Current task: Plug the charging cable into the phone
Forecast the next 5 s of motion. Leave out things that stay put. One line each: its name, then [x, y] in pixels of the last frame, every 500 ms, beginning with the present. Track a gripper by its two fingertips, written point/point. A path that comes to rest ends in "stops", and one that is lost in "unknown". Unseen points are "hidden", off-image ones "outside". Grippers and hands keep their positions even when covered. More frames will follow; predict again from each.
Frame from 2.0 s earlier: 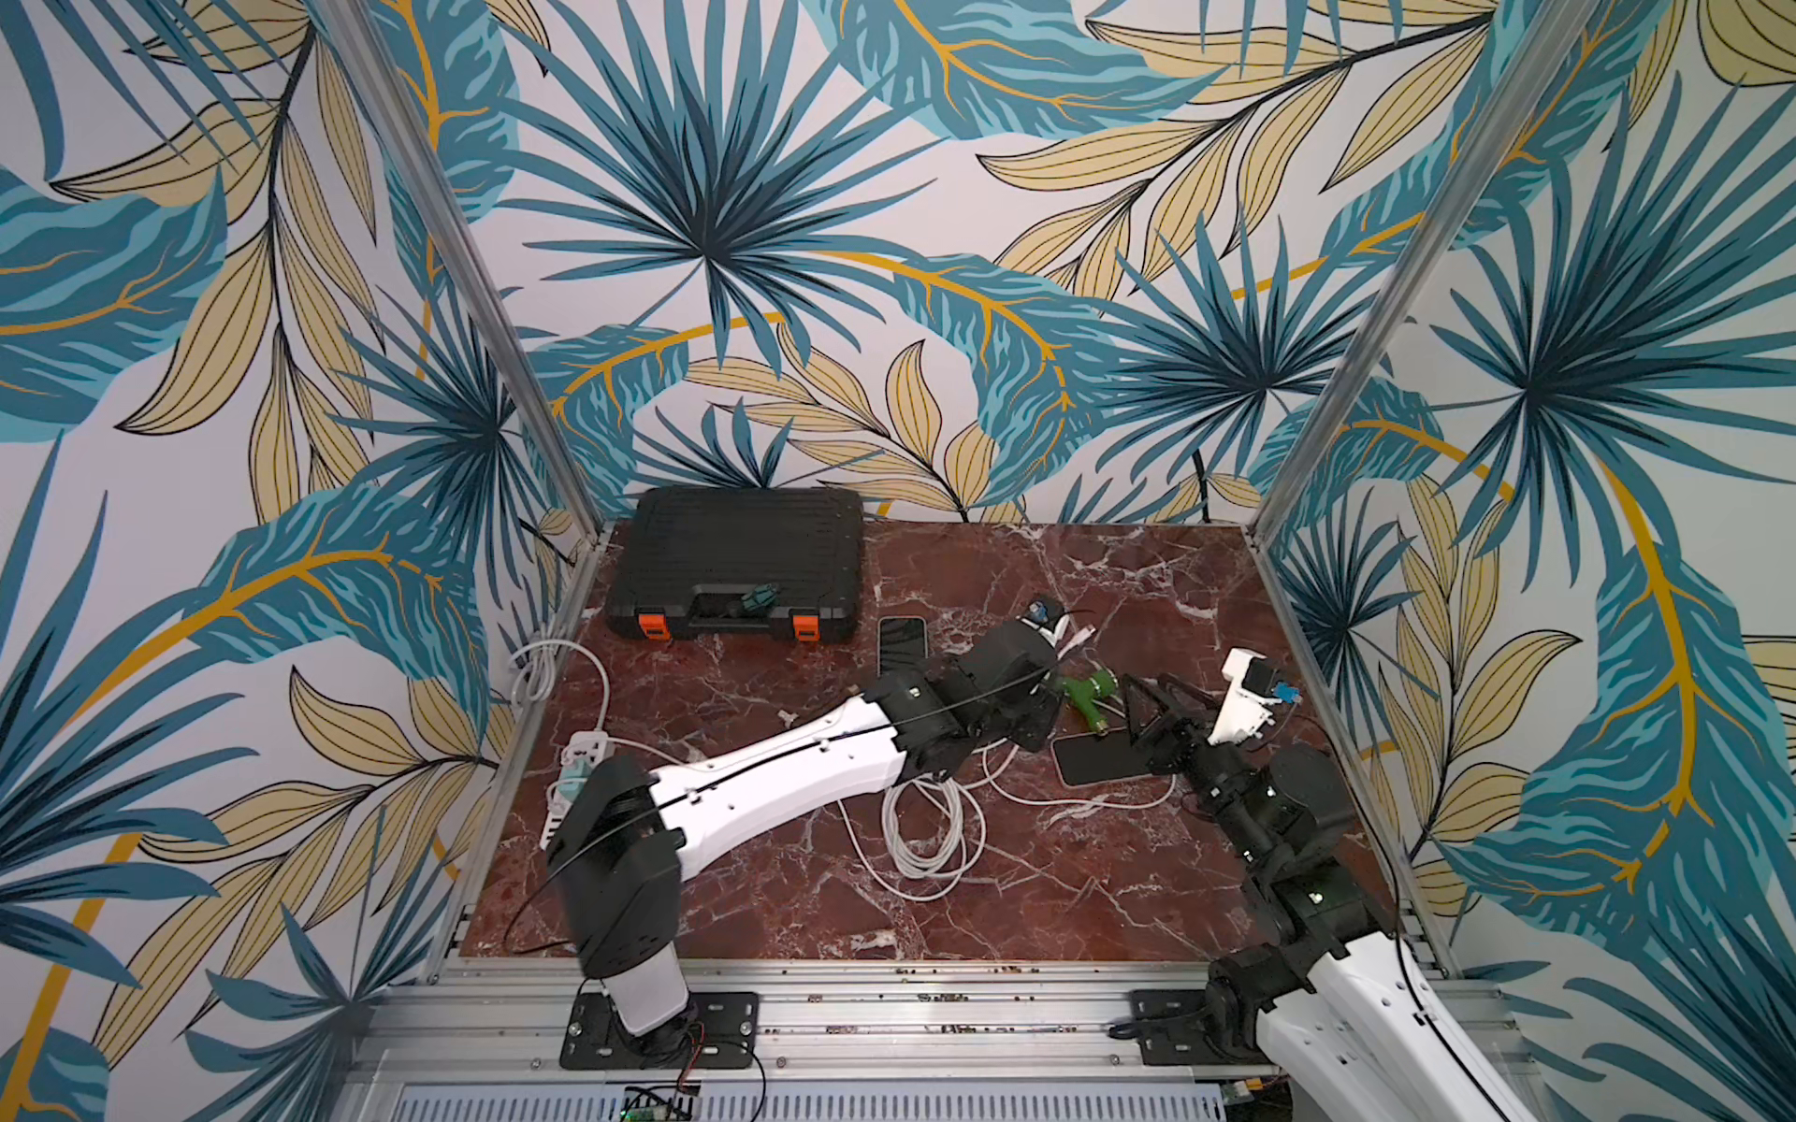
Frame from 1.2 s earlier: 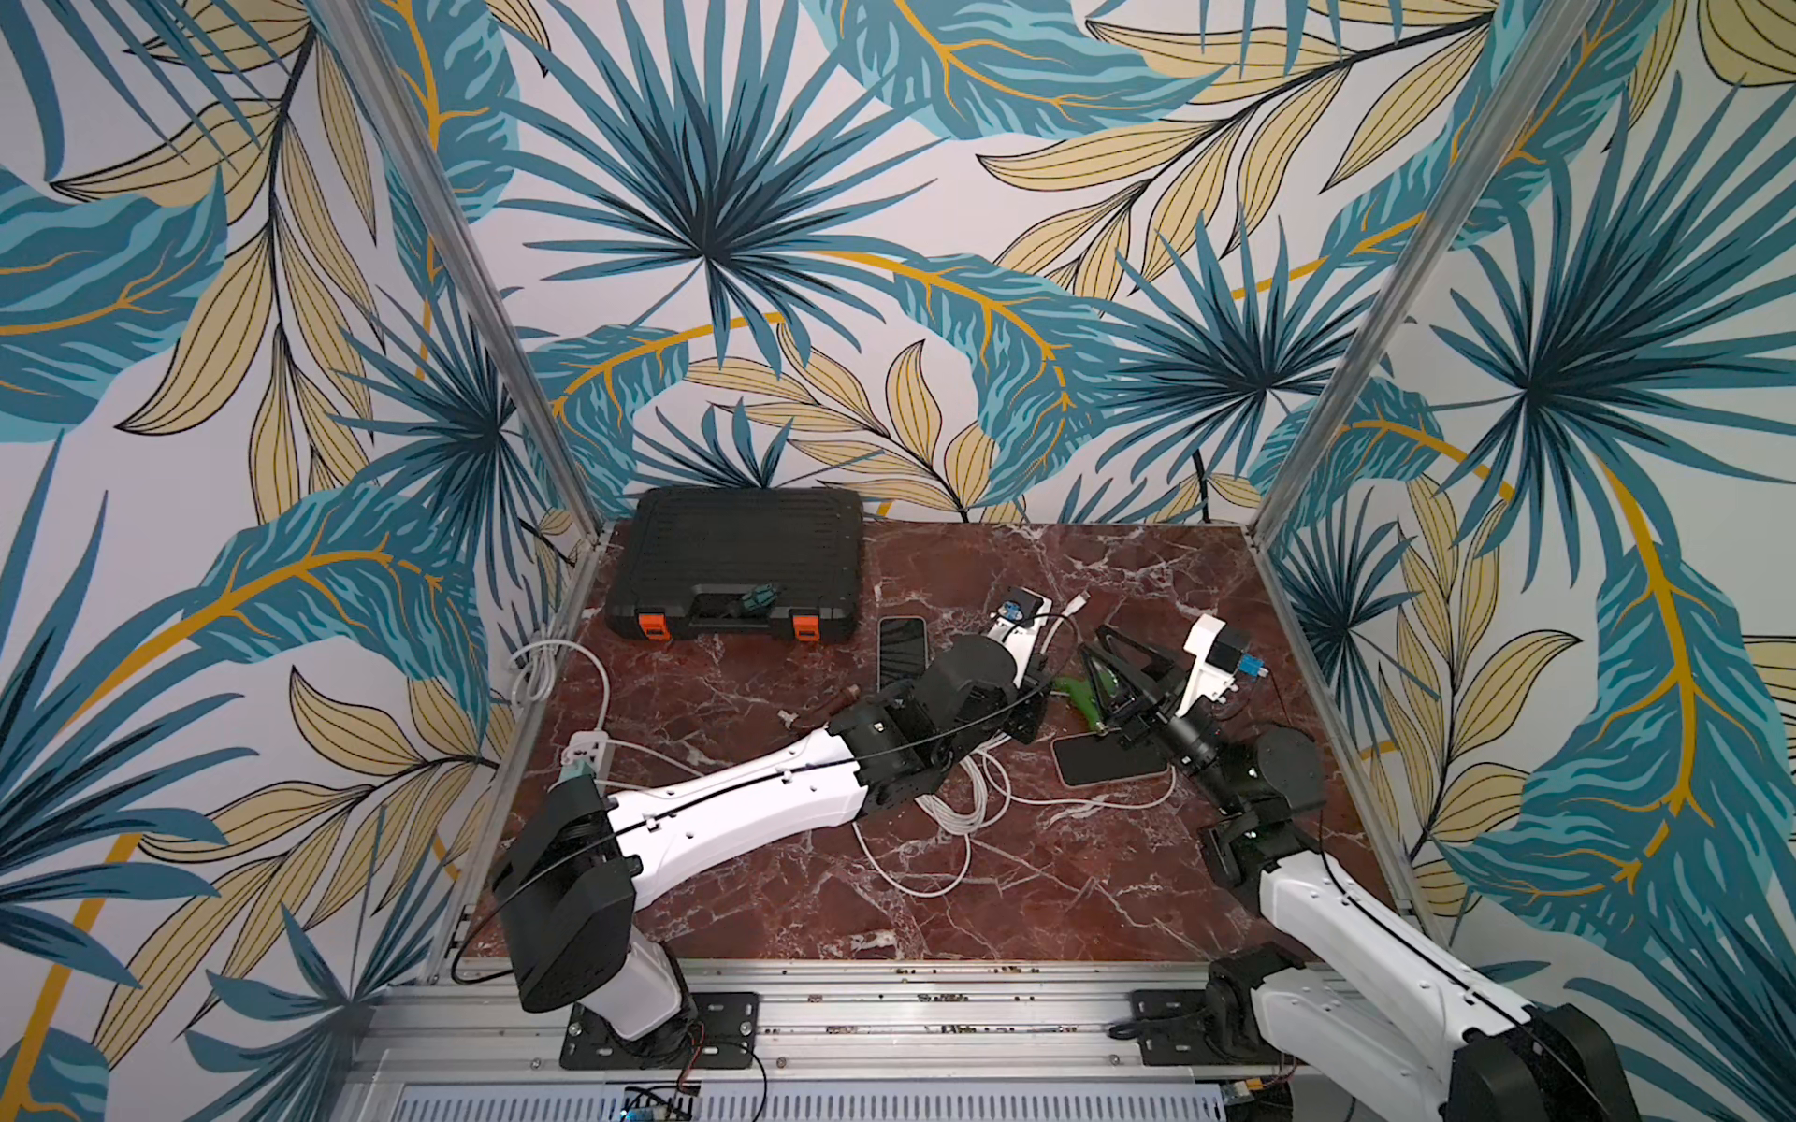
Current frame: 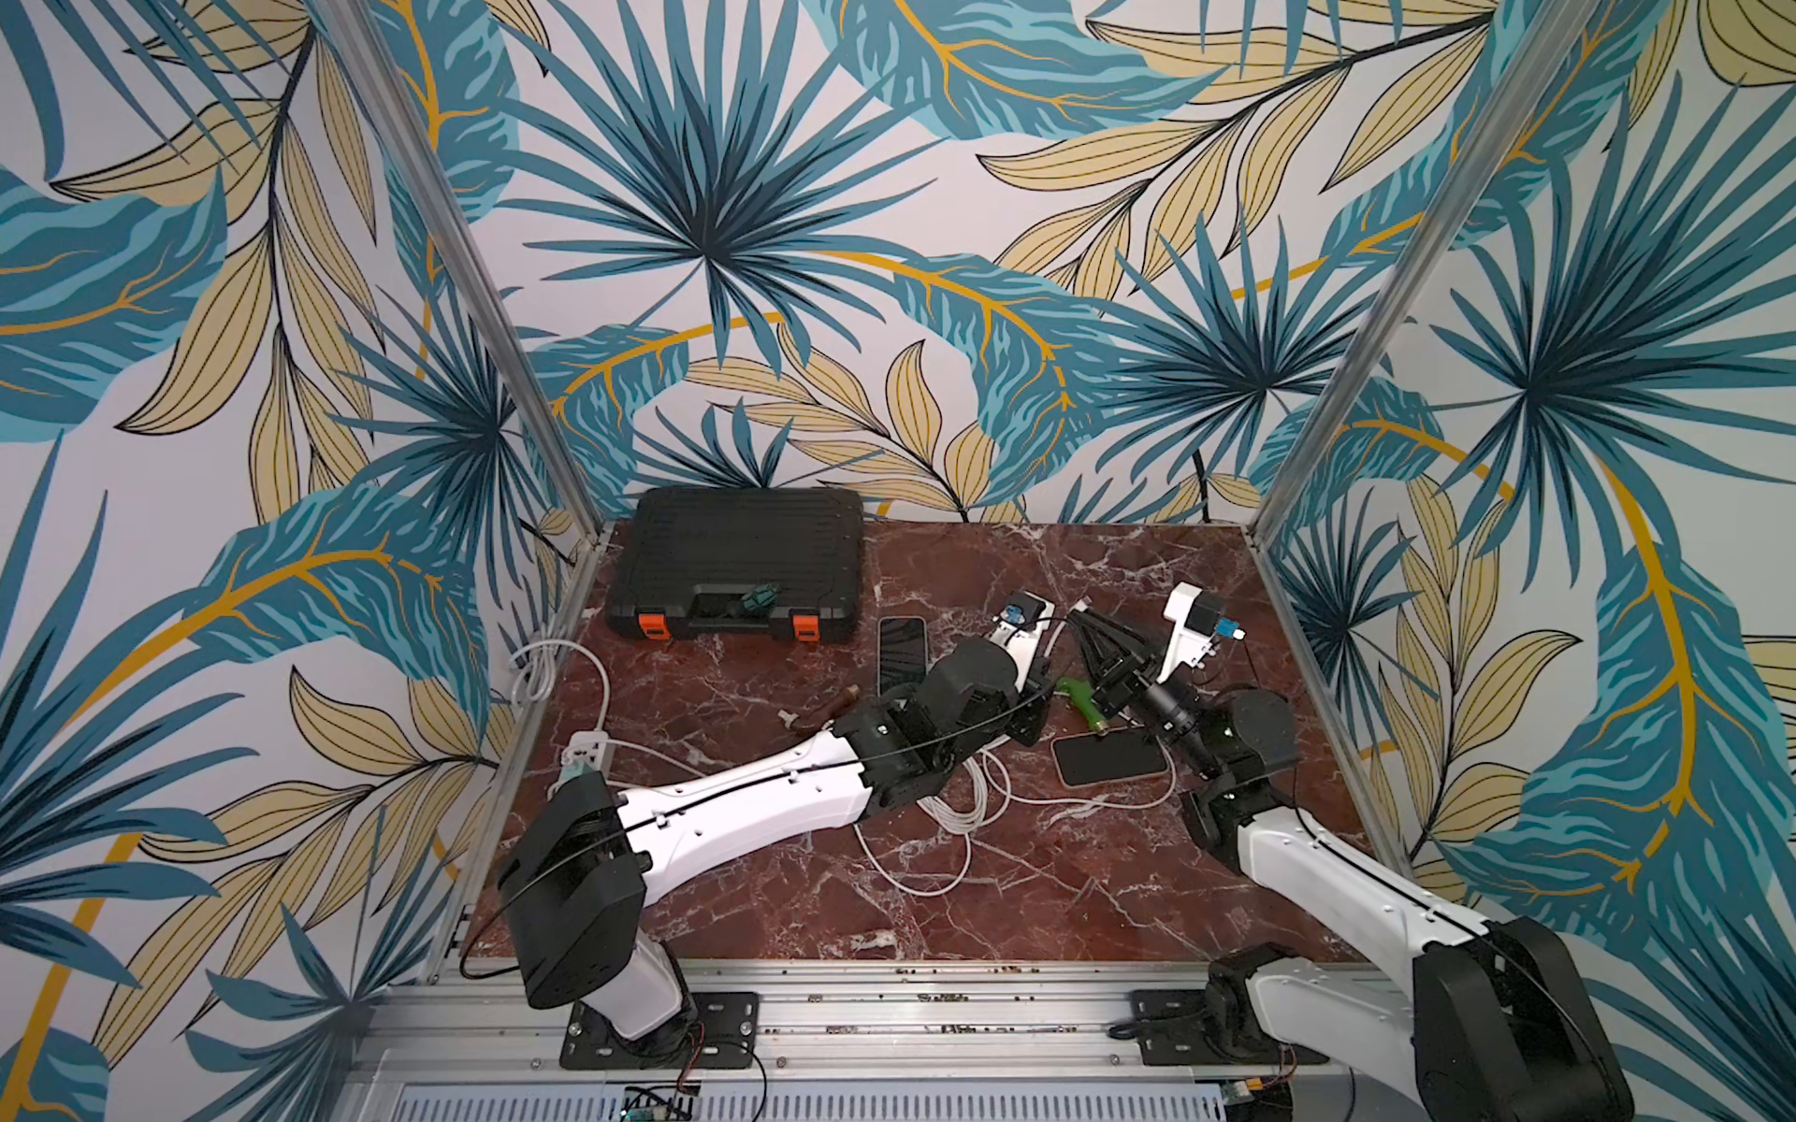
left gripper: [1041, 645]/[1052, 654] [1041, 645]/[1053, 654] [1041, 645]/[1055, 656] [984, 653]/[1032, 675] [1063, 667]/[1085, 694] [1080, 743]/[1094, 785] [1092, 738]/[1103, 783] [1094, 741]/[1108, 783] [1094, 741]/[1108, 783] [1093, 739]/[1107, 781] [1094, 728]/[1112, 768]
right gripper: [1072, 617]/[1083, 609] [1072, 614]/[1083, 609] [1069, 614]/[1078, 609] [1087, 617]/[1096, 611] [1128, 735]/[1137, 727] [1139, 766]/[1148, 757] [1139, 766]/[1148, 757] [1139, 766]/[1148, 757] [1139, 766]/[1148, 757] [1142, 755]/[1151, 746] [1147, 737]/[1155, 729]

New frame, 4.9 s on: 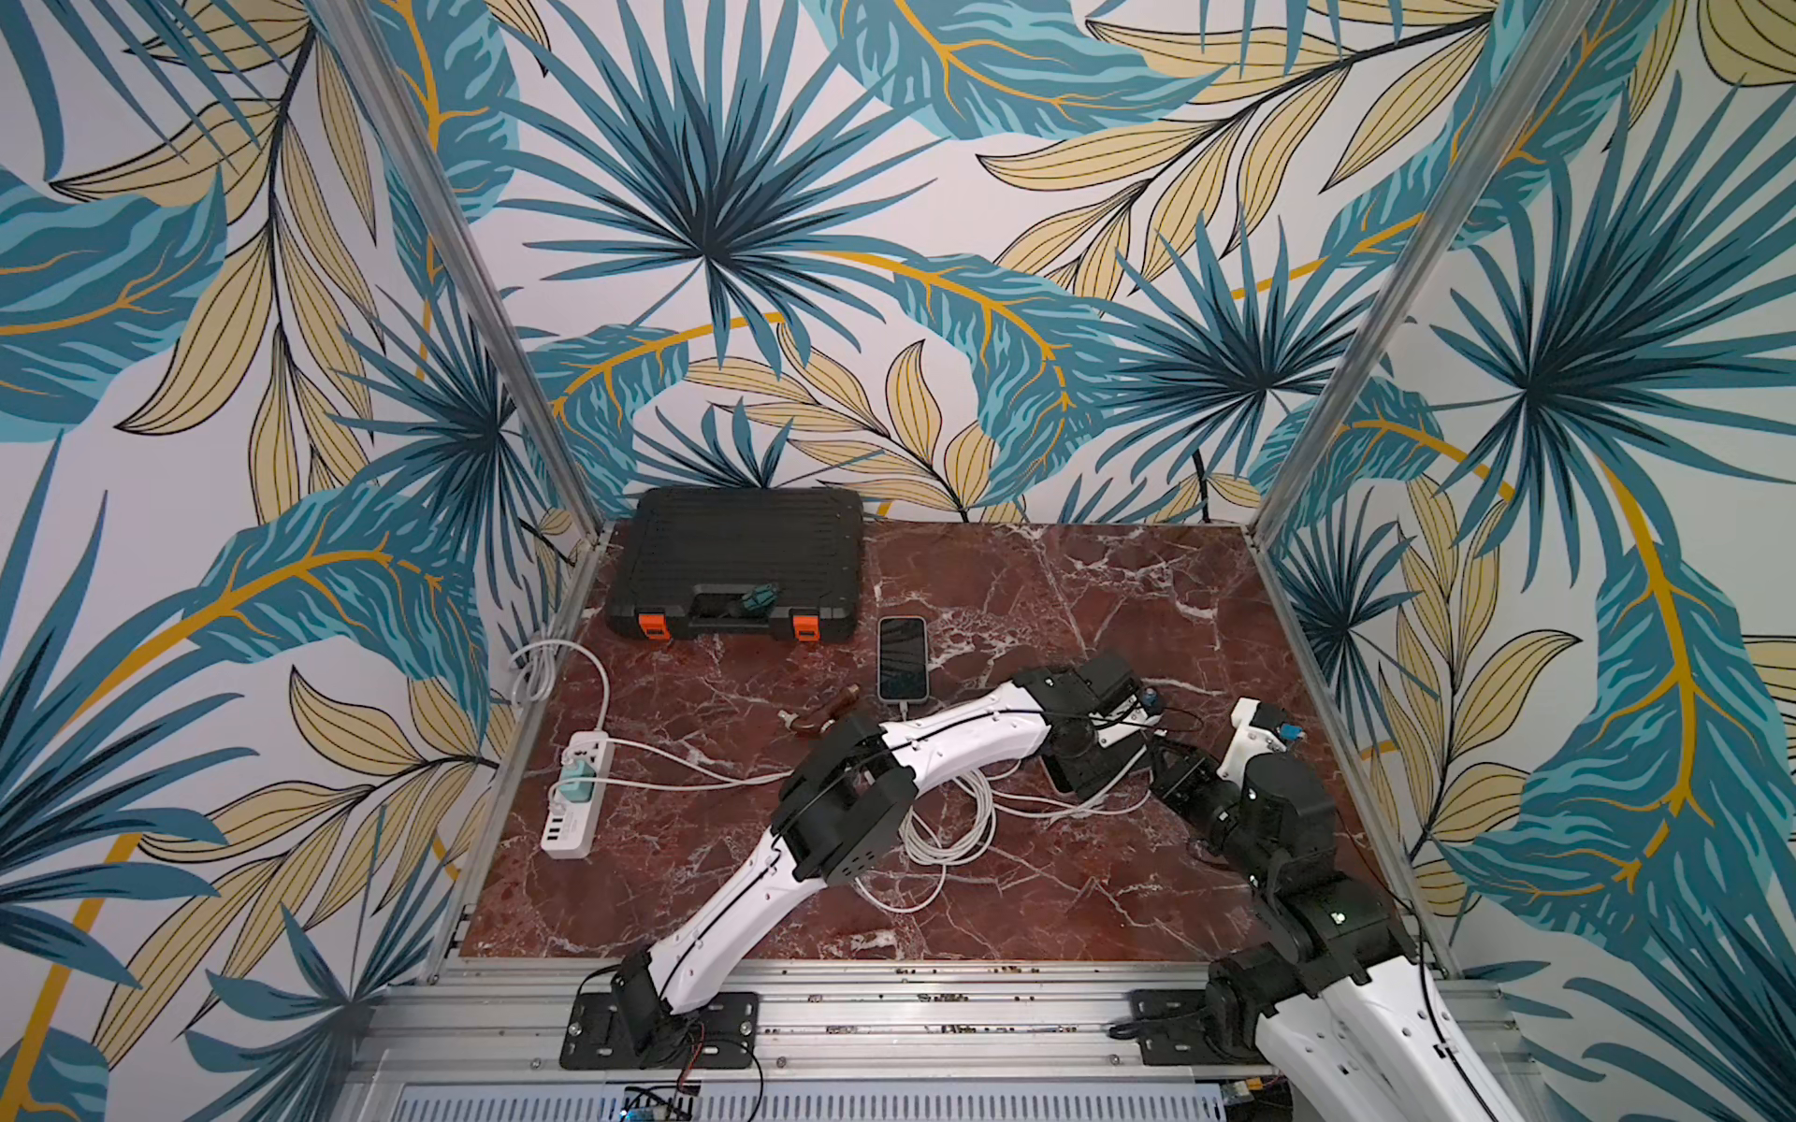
black smartphone: [1103, 757] [1099, 704] [1045, 646] [970, 524] [944, 524] [946, 532] stops
left gripper: [1092, 738]/[1106, 780] [1080, 687]/[1111, 718] [1020, 635]/[1067, 652] [943, 537]/[998, 538] [922, 541]/[978, 533] [923, 549]/[979, 541] stops
right gripper: [1145, 743]/[1153, 735] [1149, 720]/[1157, 712] [1142, 710]/[1151, 702] [1050, 655]/[1056, 644] [971, 656]/[974, 645] [952, 643]/[955, 632] stops

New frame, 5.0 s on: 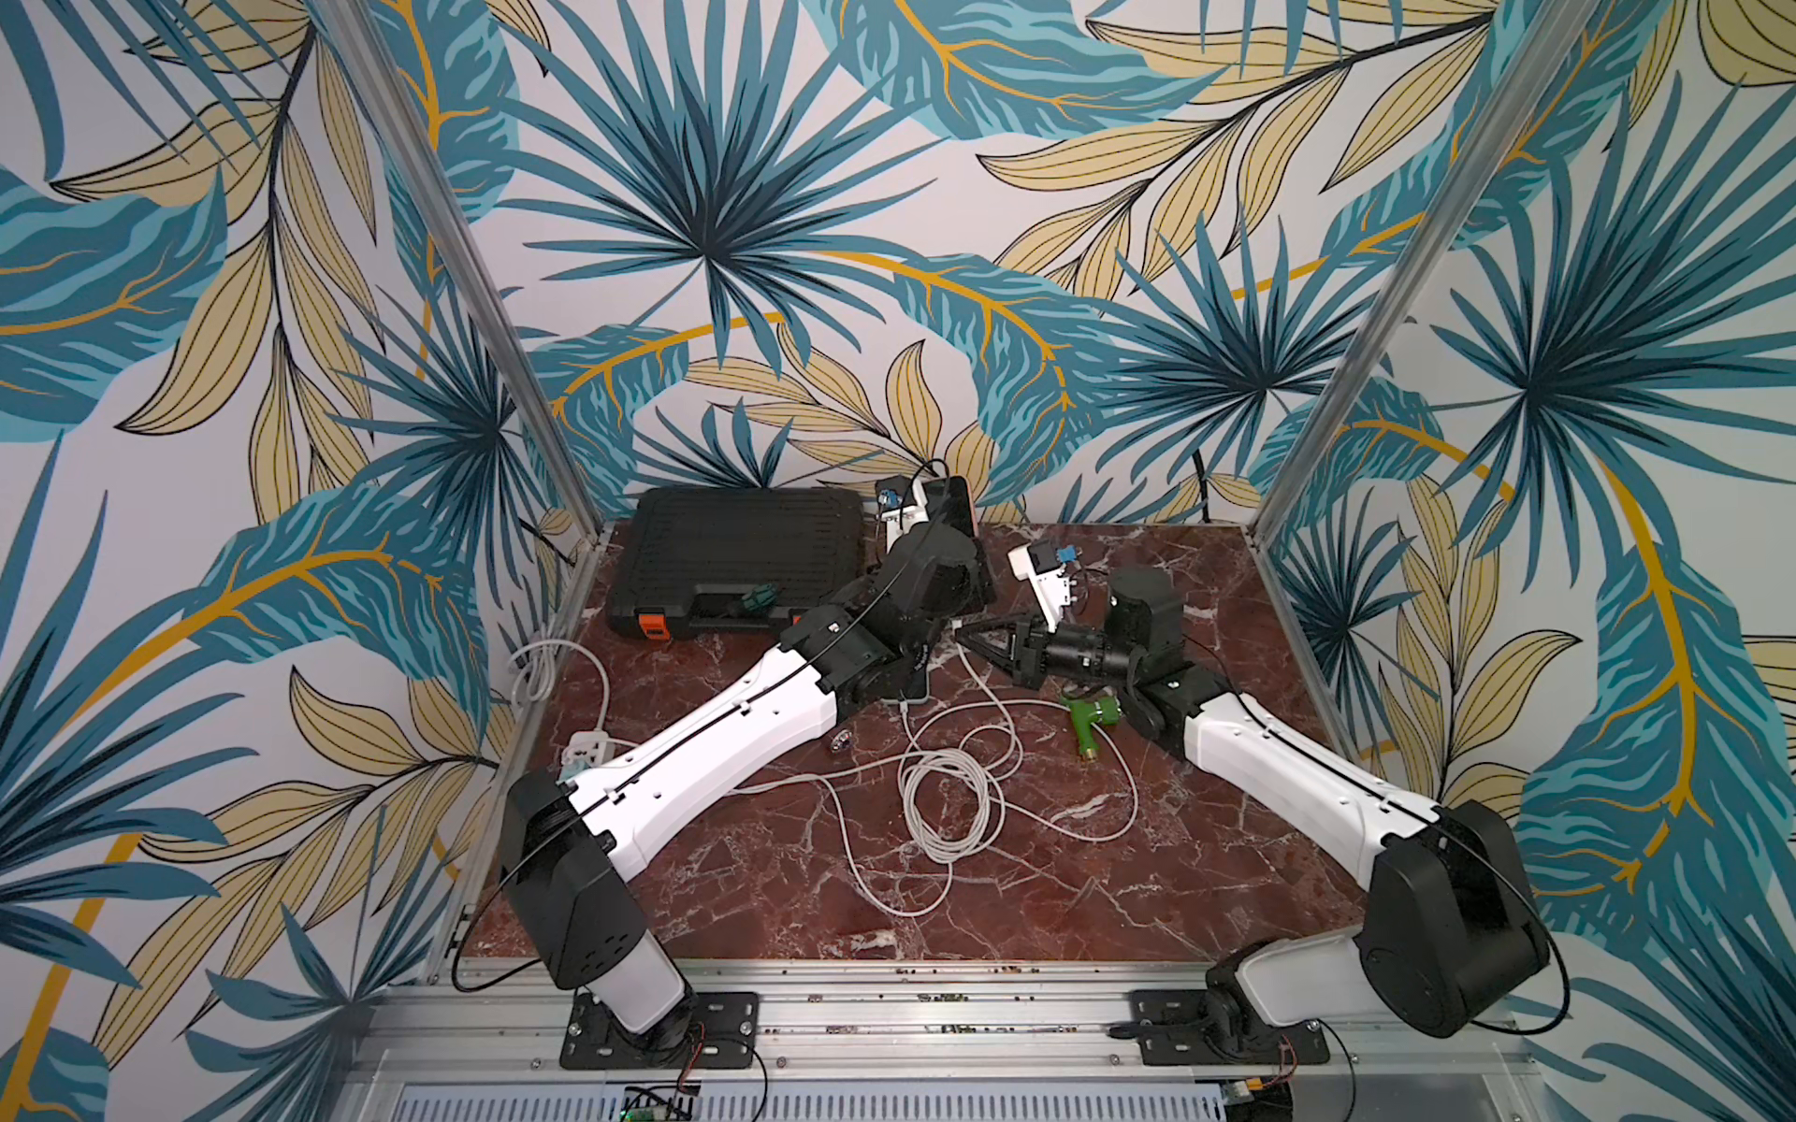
black smartphone: [954, 541] [955, 545] [957, 549] [956, 554] [954, 561] [954, 564] [949, 569] [946, 574] stops
left gripper: [929, 558]/[982, 550] [930, 562]/[982, 554] [932, 566]/[982, 558] [932, 570]/[980, 562] [932, 578]/[976, 570] [931, 581]/[976, 573] [927, 585]/[974, 577] [927, 591]/[974, 582] stops

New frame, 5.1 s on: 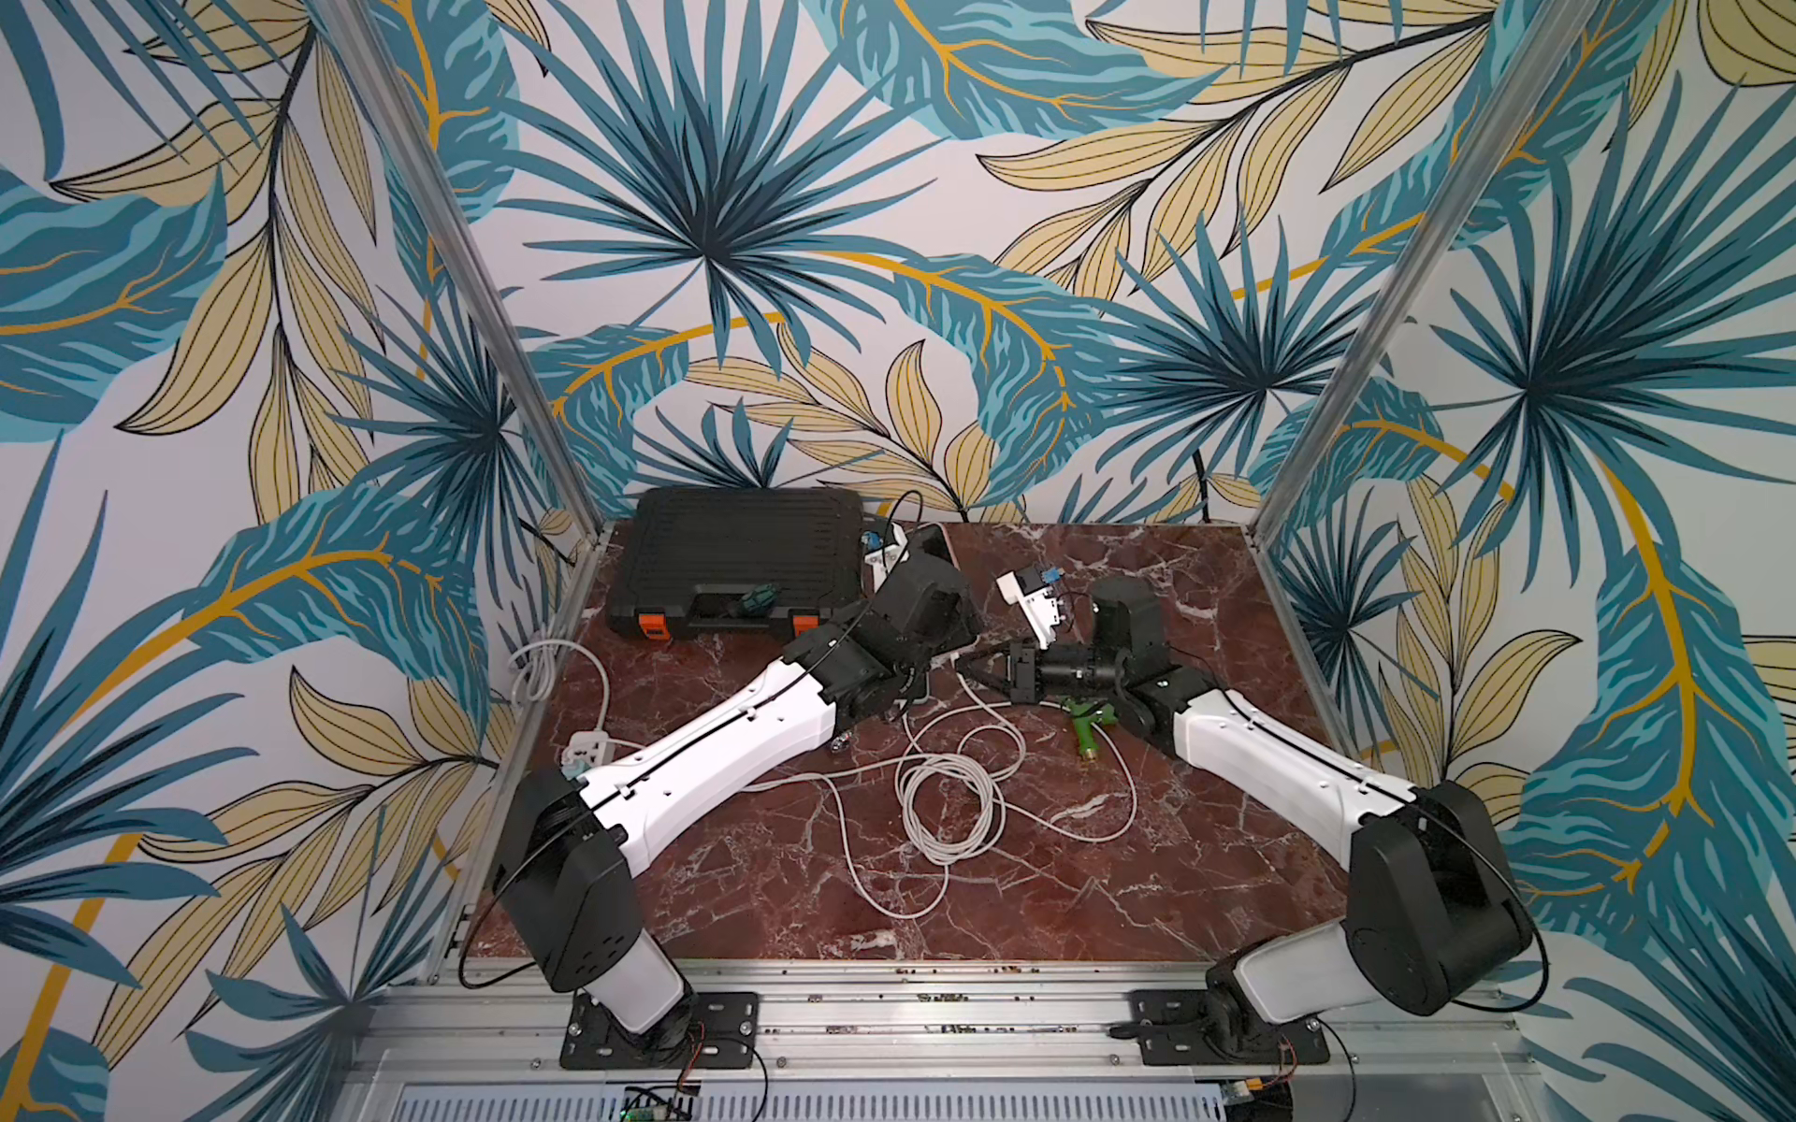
black smartphone: [943, 583] [944, 581] [948, 577] [955, 576] [963, 583] [977, 636] [983, 660] [966, 662] stops
left gripper: [923, 600]/[968, 592] [924, 598]/[968, 590] [927, 592]/[972, 584] [931, 588]/[981, 581] [938, 590]/[991, 585] [952, 633]/[1003, 631] [958, 652]/[1012, 652] [939, 656]/[999, 656] [937, 643]/[1009, 644] [789, 669]/[894, 664] [631, 722]/[757, 708]
right gripper: [951, 668]/[954, 656] [954, 665]/[956, 654] [959, 661]/[962, 650] [965, 660]/[969, 645] [975, 660]/[983, 637] [1016, 662]/[1046, 638] [1029, 691]/[1063, 672] [1027, 696]/[1061, 676] [1028, 691]/[1069, 673] [1087, 702]/[1177, 704] [1156, 713]/[1282, 738]

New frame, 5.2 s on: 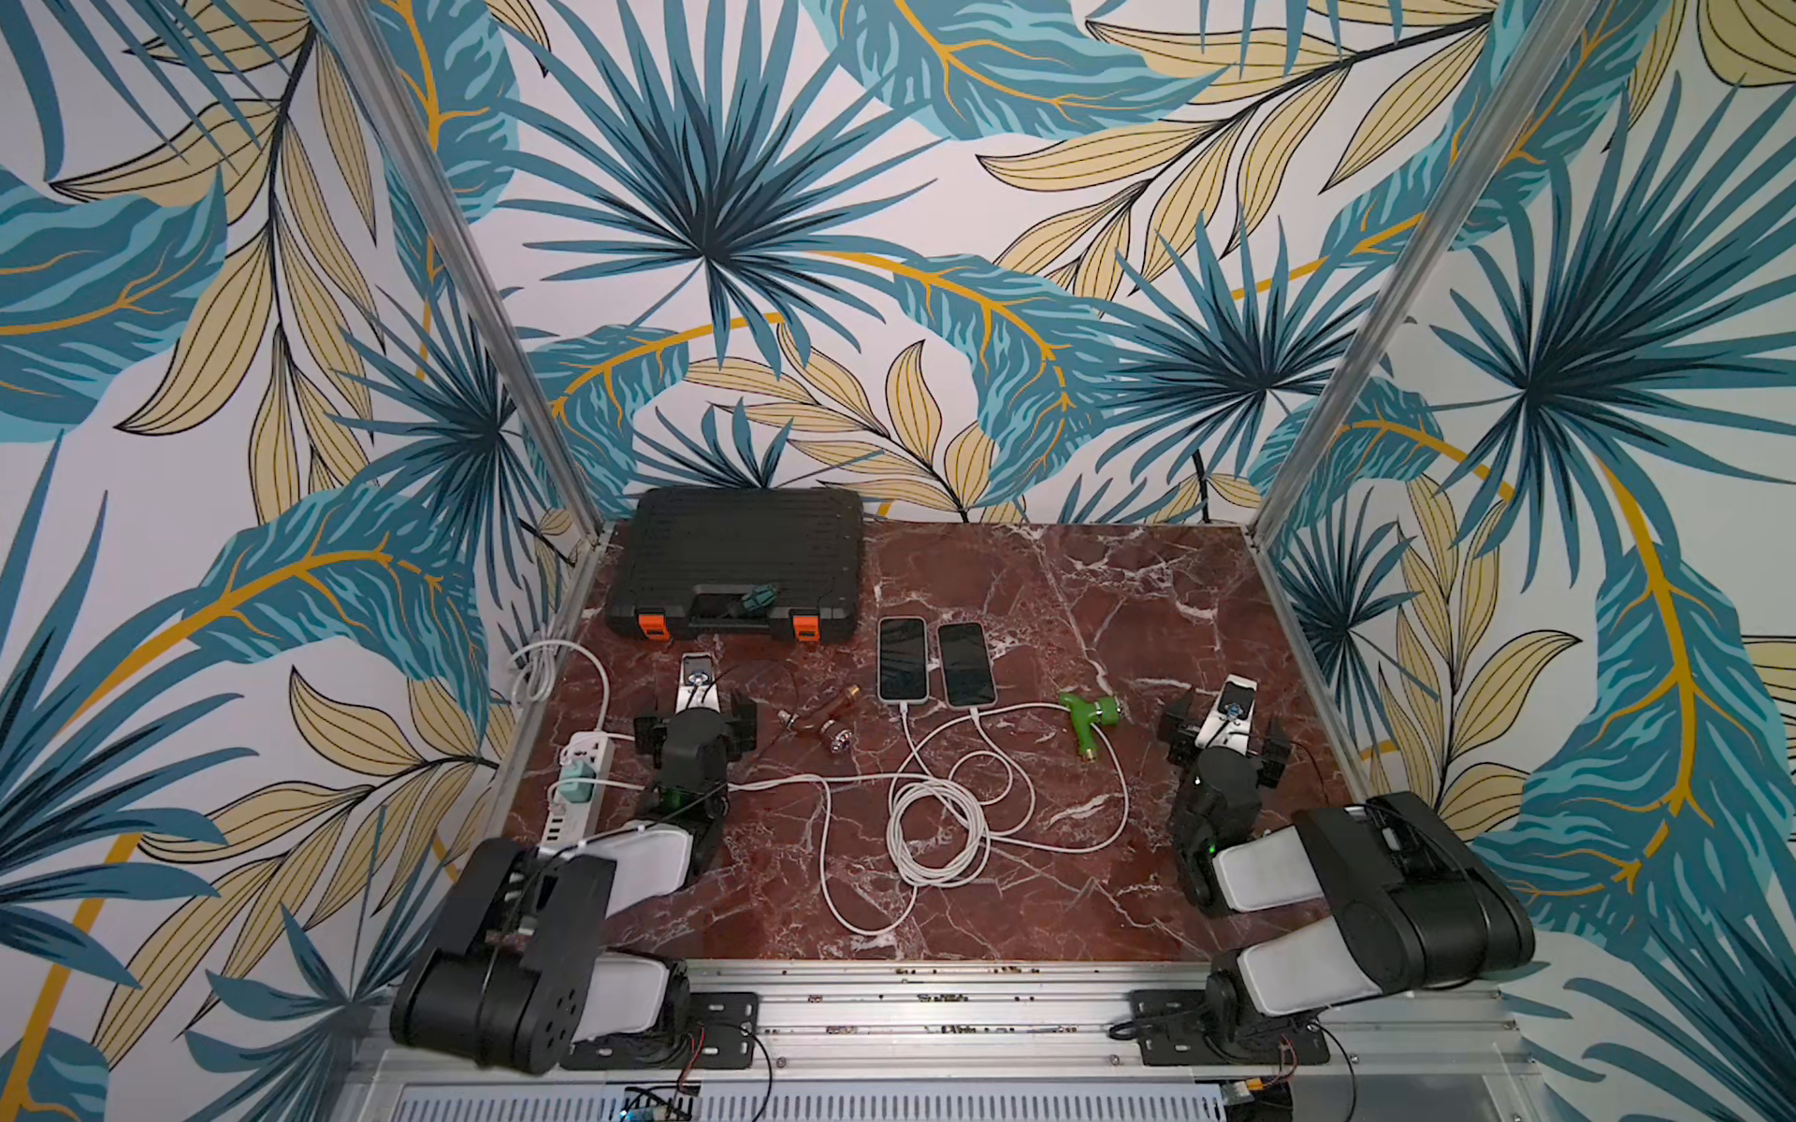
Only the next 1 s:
right gripper: [1167, 698]/[1288, 729] [1198, 665]/[1302, 698] [1176, 665]/[1285, 687]

